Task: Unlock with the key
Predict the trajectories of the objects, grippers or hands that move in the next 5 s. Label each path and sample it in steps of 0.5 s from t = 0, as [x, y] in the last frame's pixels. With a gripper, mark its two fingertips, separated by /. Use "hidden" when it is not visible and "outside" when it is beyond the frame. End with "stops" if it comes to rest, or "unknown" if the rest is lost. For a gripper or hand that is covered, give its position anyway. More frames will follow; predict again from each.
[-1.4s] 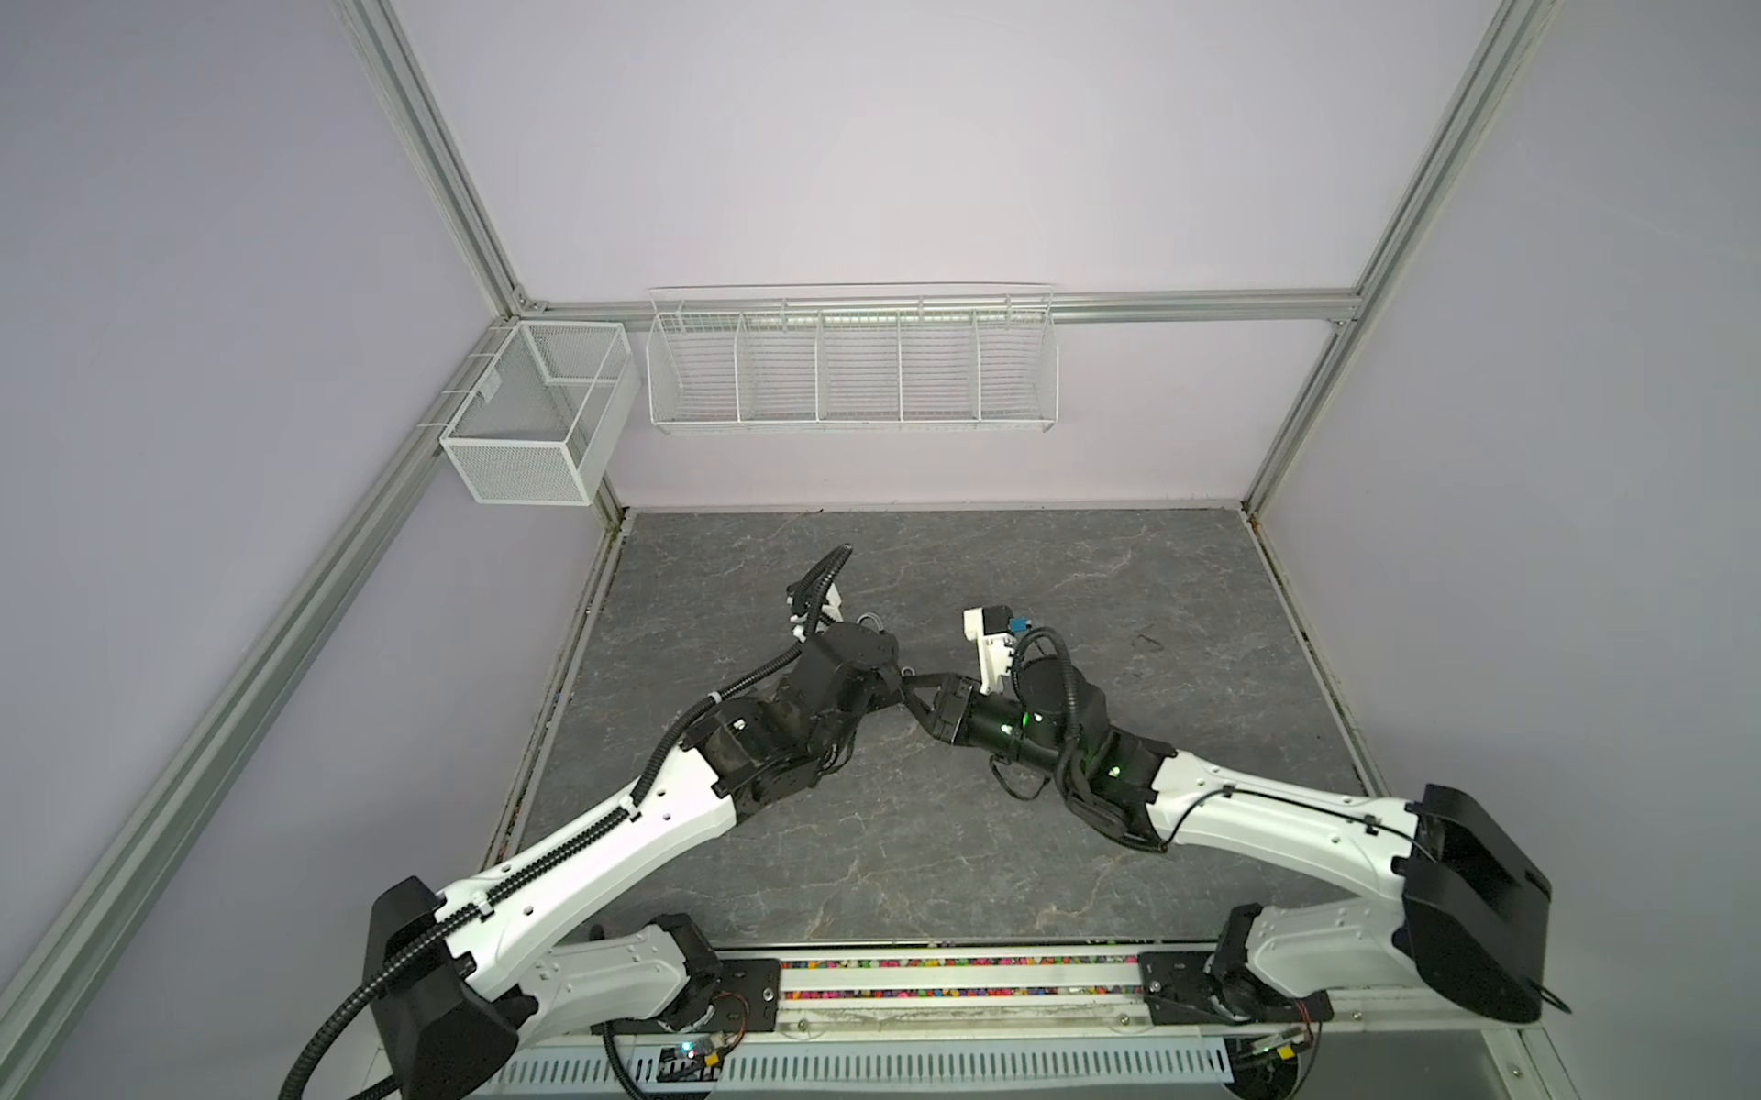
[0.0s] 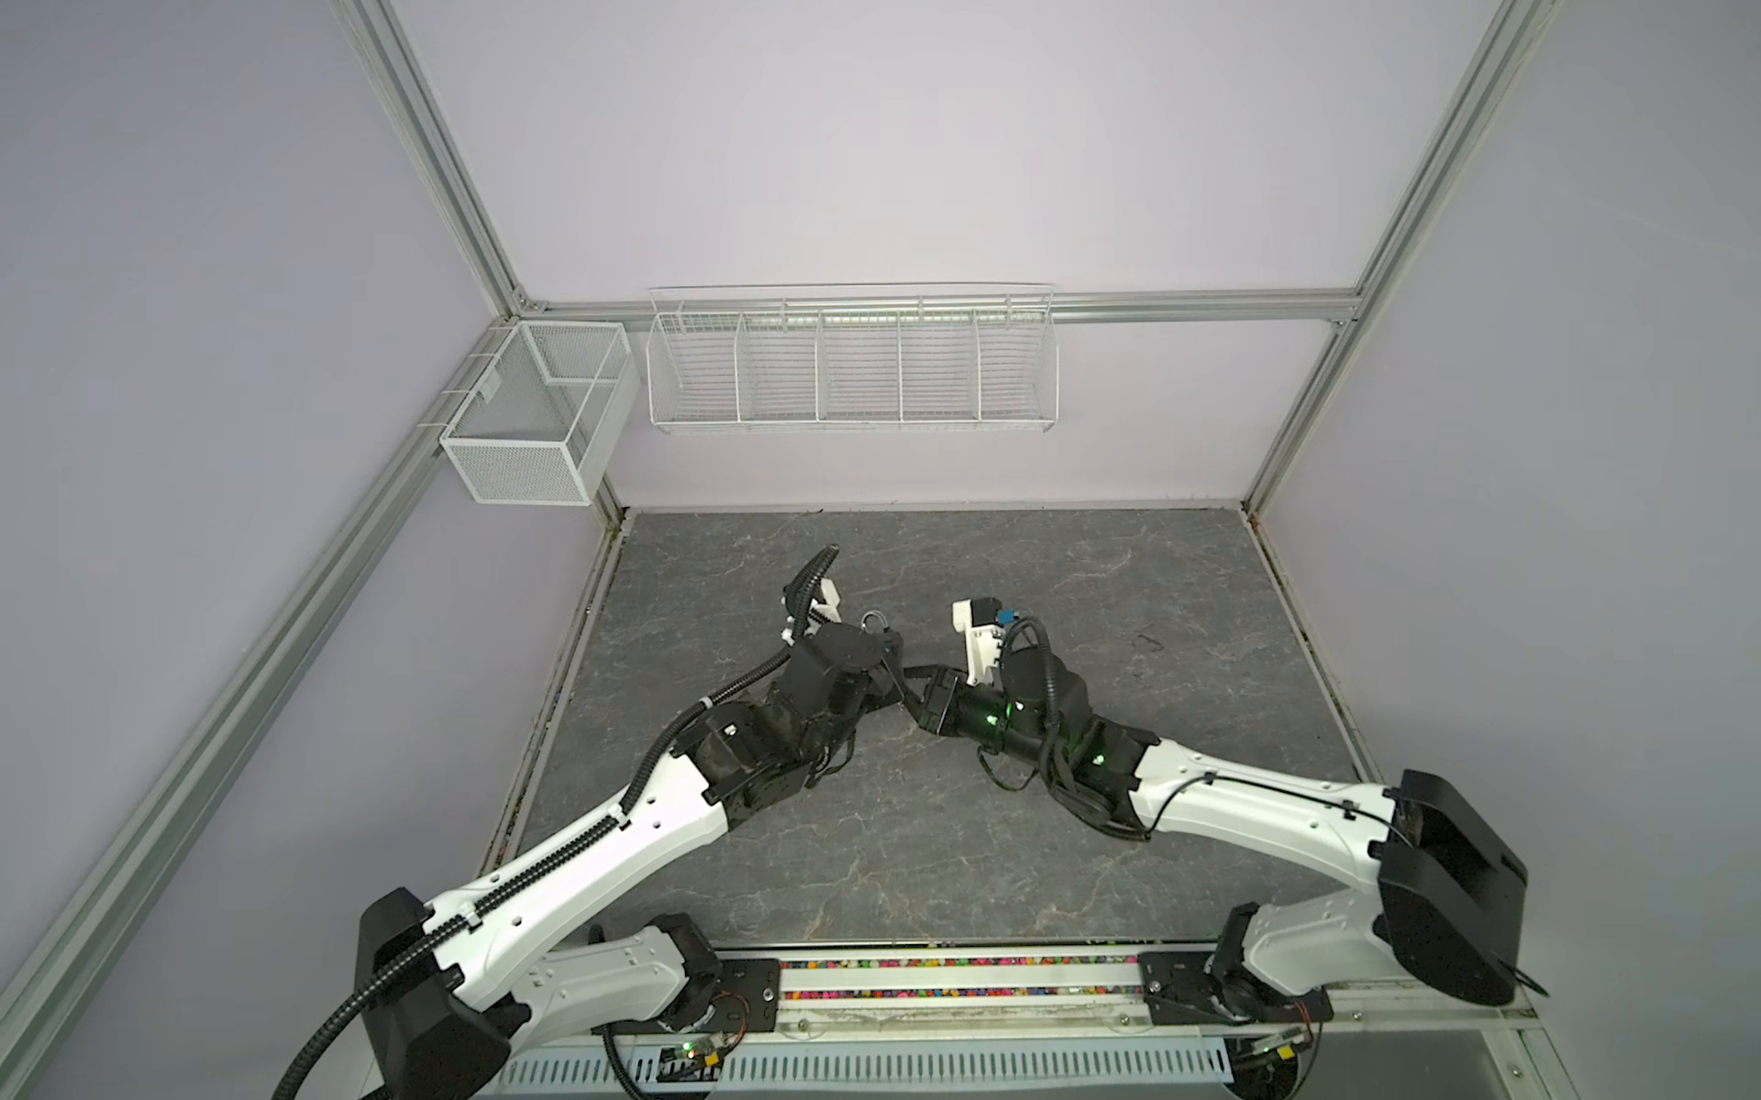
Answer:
large blue padlock: [878, 632] [881, 629] [884, 625] [887, 619] [895, 610] [901, 603] [902, 608] [900, 630] [889, 642] [879, 655] [874, 651]
robot's left gripper: [873, 650]/[896, 641] [873, 644]/[896, 634] [878, 643]/[898, 632] [887, 637]/[904, 624] [897, 625]/[912, 612] [901, 617]/[915, 604] [903, 615]/[917, 601] [894, 641]/[911, 629] [874, 640]/[894, 628] [848, 649]/[872, 650] [869, 647]/[892, 662]
robot's right gripper: [887, 675]/[892, 676] [887, 666]/[889, 667] [890, 663]/[891, 664] [896, 655]/[897, 656] [901, 643]/[902, 644] [906, 636]/[907, 637] [909, 634]/[909, 635] [906, 662]/[912, 663] [901, 662]/[916, 663] [918, 662]/[946, 658] [932, 687]/[956, 675]

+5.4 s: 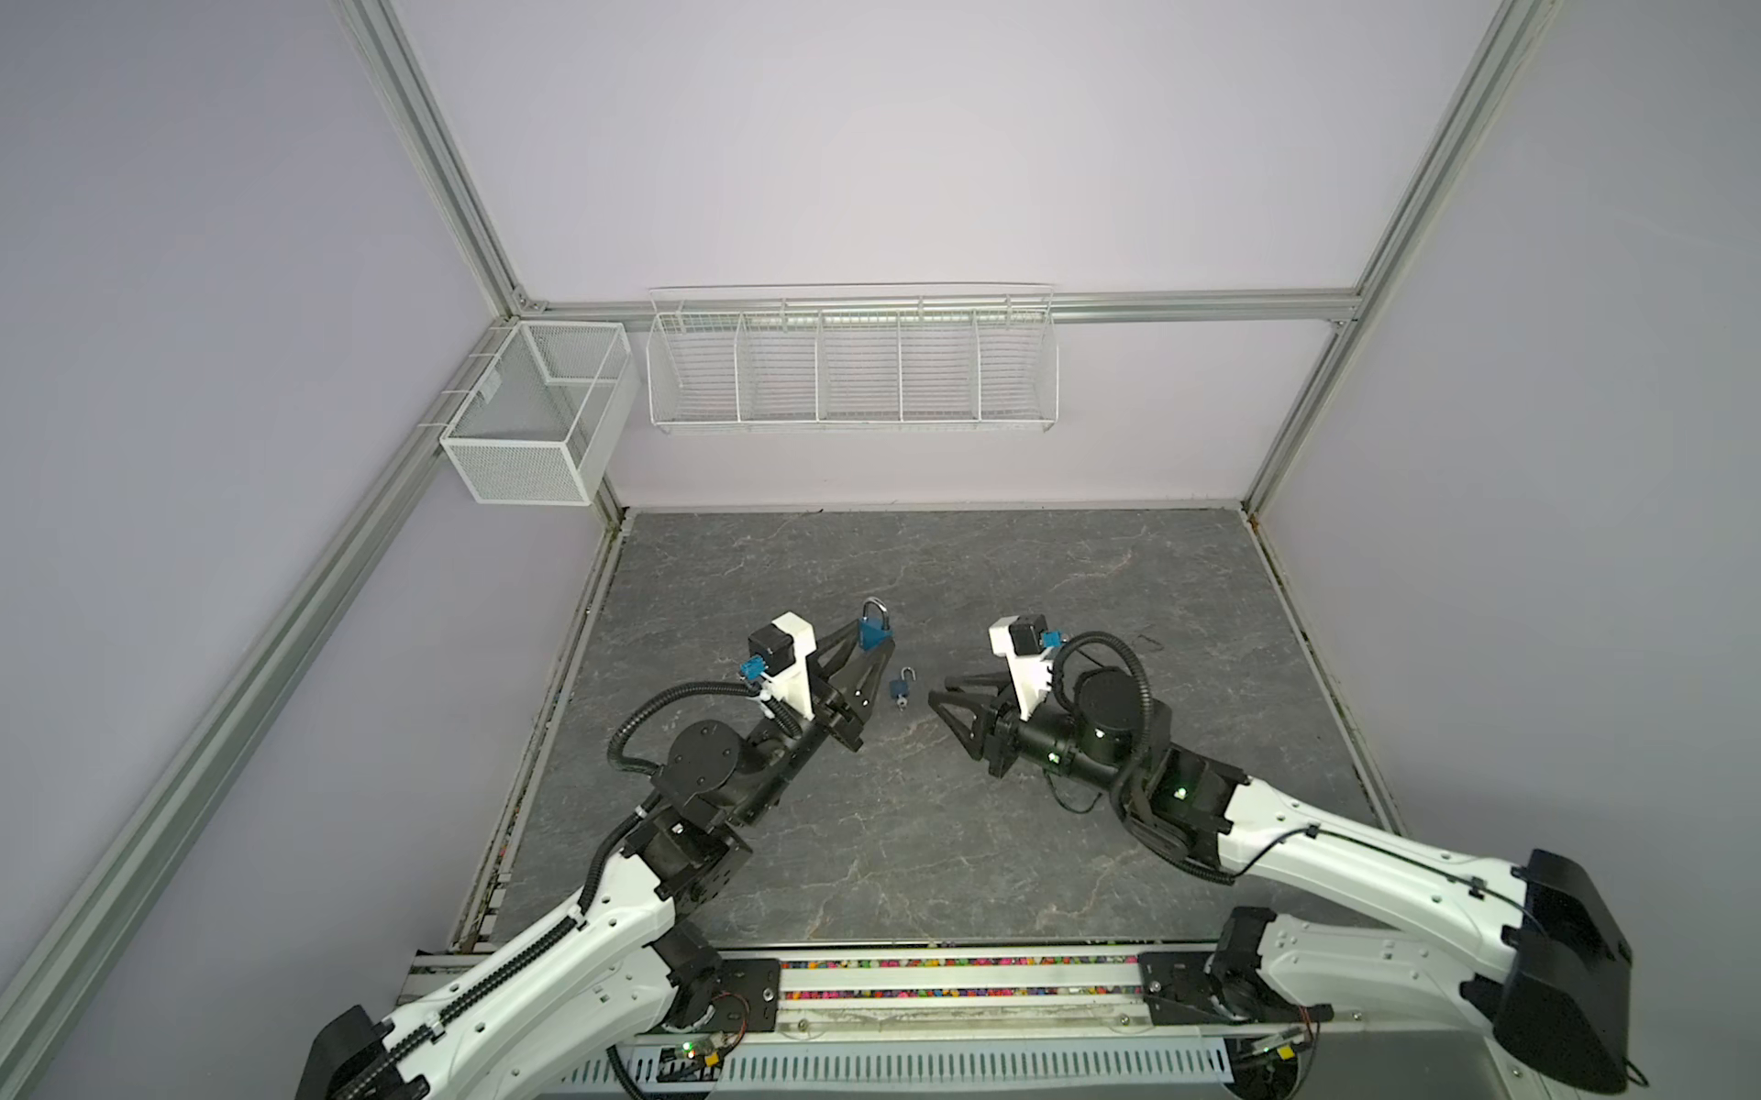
large blue padlock: [872, 627] [861, 591] [867, 591] [870, 591] [870, 591] [871, 591] stops
small silver key: [870, 657] [878, 624] [883, 627] [883, 627] [884, 627] [886, 627] stops
robot's left gripper: [863, 625]/[886, 639] [856, 599]/[875, 597] [861, 602]/[879, 600] [864, 602]/[881, 600] [866, 600]/[882, 598] [869, 600]/[885, 597] stops
robot's right gripper: [929, 697]/[944, 684] [898, 691]/[905, 684] [886, 648]/[892, 643] [885, 641]/[891, 637] [880, 636]/[884, 633] [886, 632]/[888, 631] [892, 635]/[894, 633] [894, 635]/[897, 633] [912, 657]/[928, 644] [906, 641]/[919, 632] [896, 632]/[904, 627]

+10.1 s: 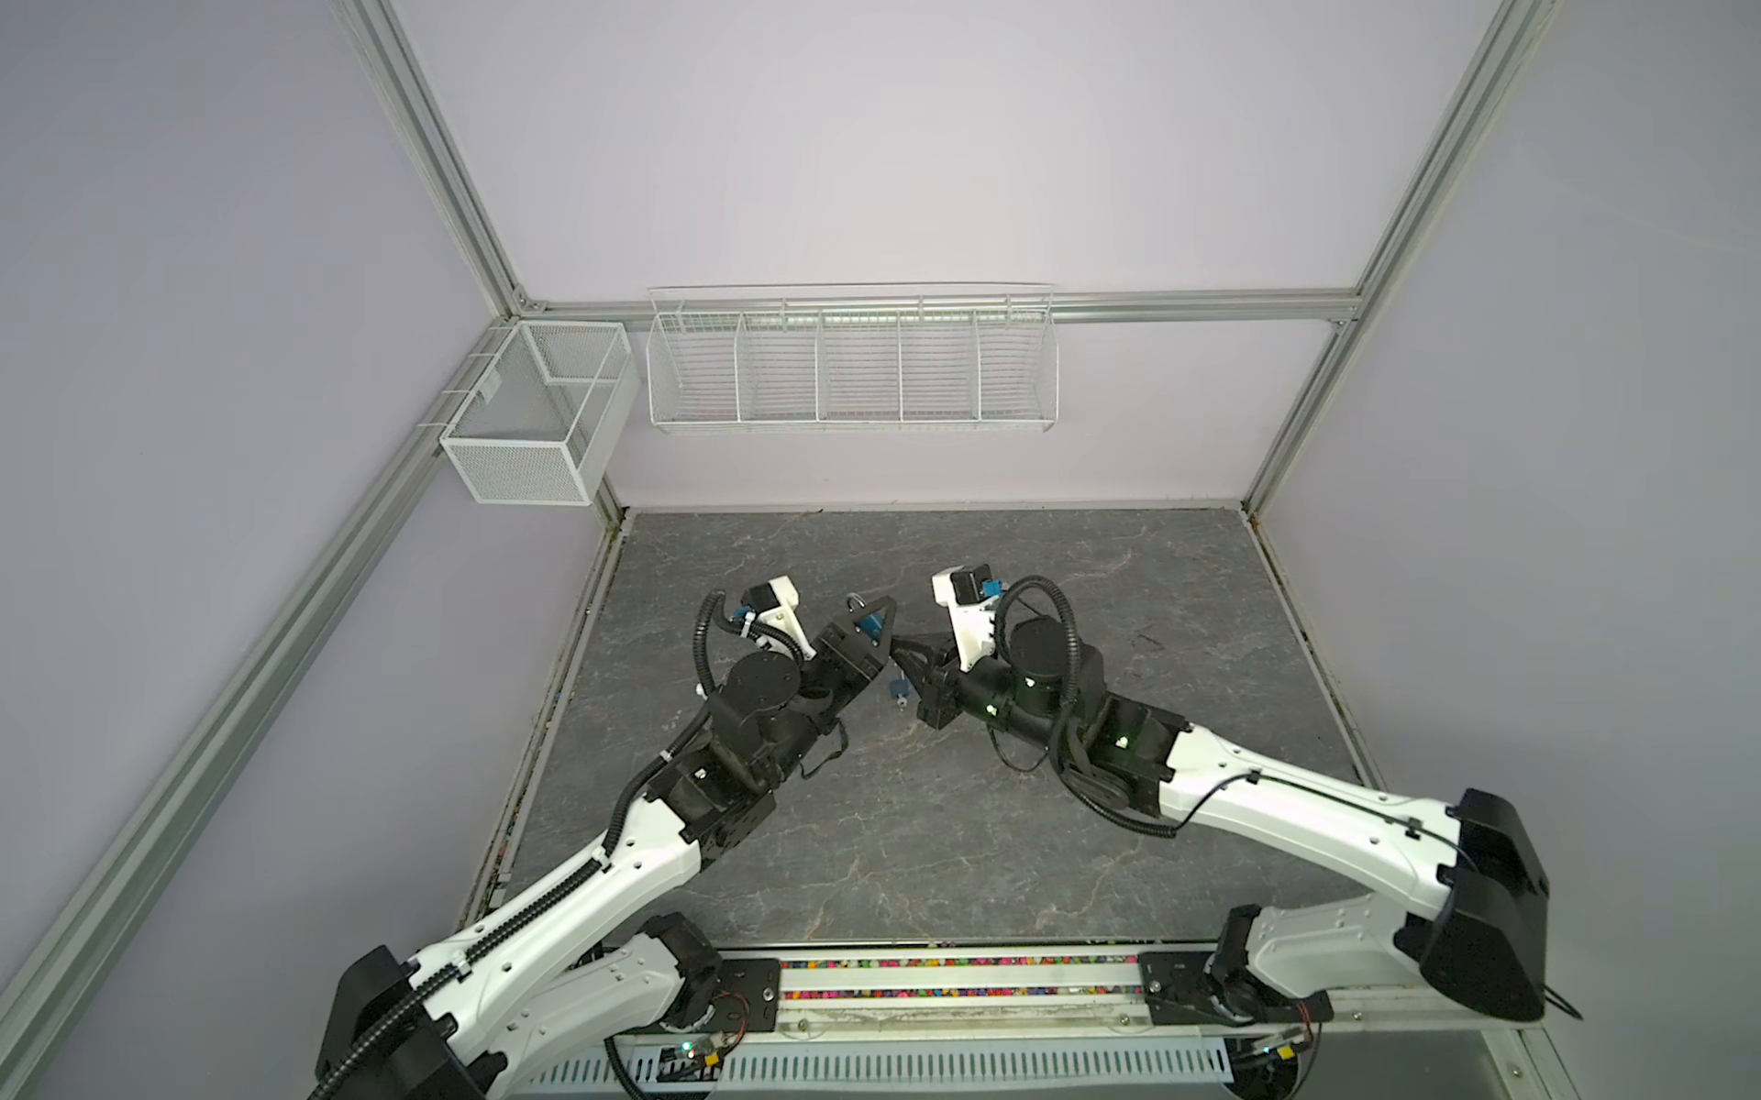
large blue padlock: [867, 619] [877, 607] [889, 599] [878, 616] [883, 641] [887, 642] stops
robot's left gripper: [880, 618]/[892, 605] [898, 600]/[904, 587] [902, 599]/[912, 587] [876, 614]/[902, 621] [886, 631]/[911, 647] stops
robot's right gripper: [887, 643]/[889, 642] [900, 625]/[901, 625] [906, 626]/[914, 626] [918, 619]/[961, 600] [895, 635]/[951, 606] [891, 602]/[950, 576] [928, 628]/[983, 595] [947, 640]/[977, 592] [909, 642]/[920, 597] [904, 651]/[910, 620] [906, 639]/[908, 627]

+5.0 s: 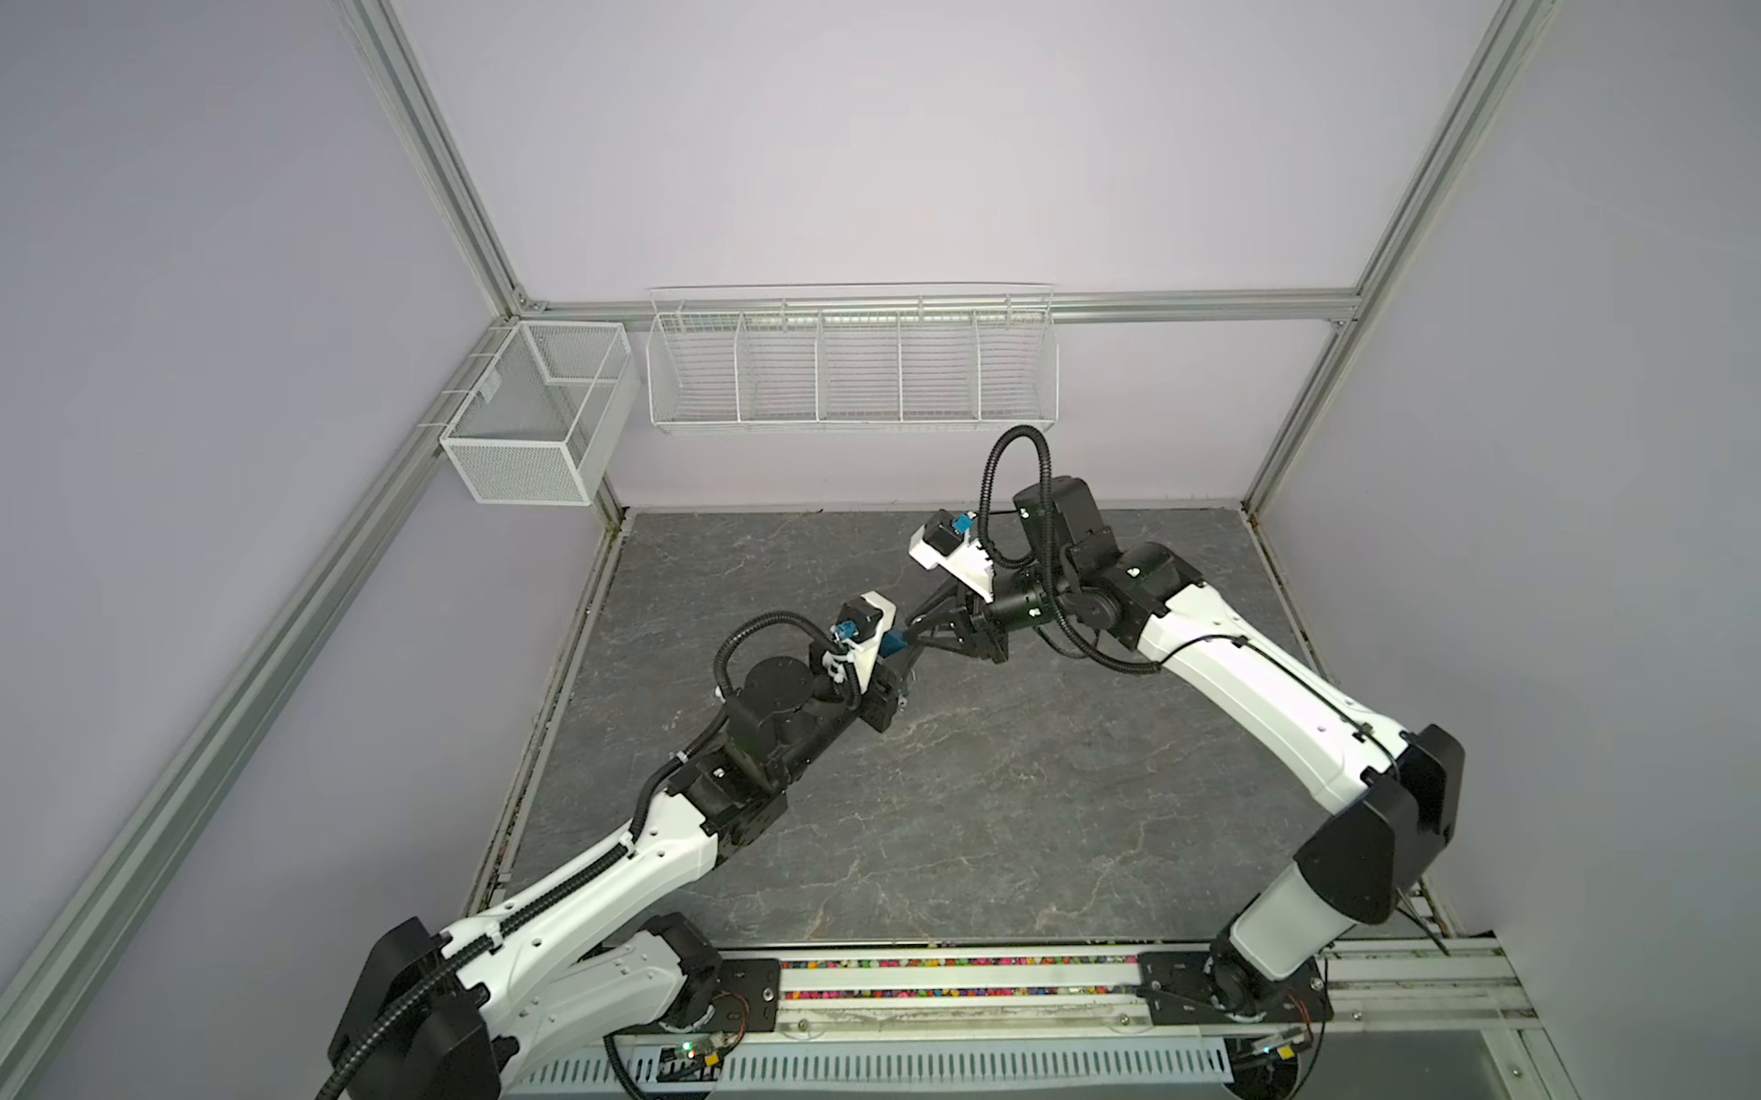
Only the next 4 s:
large blue padlock: [897, 635] [891, 616] [942, 641] hidden hidden hidden [969, 734] stops
robot's left gripper: [895, 621]/[920, 639] [872, 607]/[900, 619] [903, 627]/[930, 635] [977, 703]/[1003, 708] [966, 729]/[990, 734] [945, 727]/[999, 738] [777, 616]/[852, 599] [627, 682]/[697, 653] [640, 656]/[711, 635]
robot's right gripper: [906, 639]/[908, 627] [914, 634]/[923, 621] [989, 634]/[1027, 617] [1063, 695]/[1114, 705] [1077, 699]/[1131, 713] [1086, 693]/[1145, 708] [1203, 660]/[1269, 684] [1174, 664]/[1234, 676] [1152, 656]/[1210, 659]

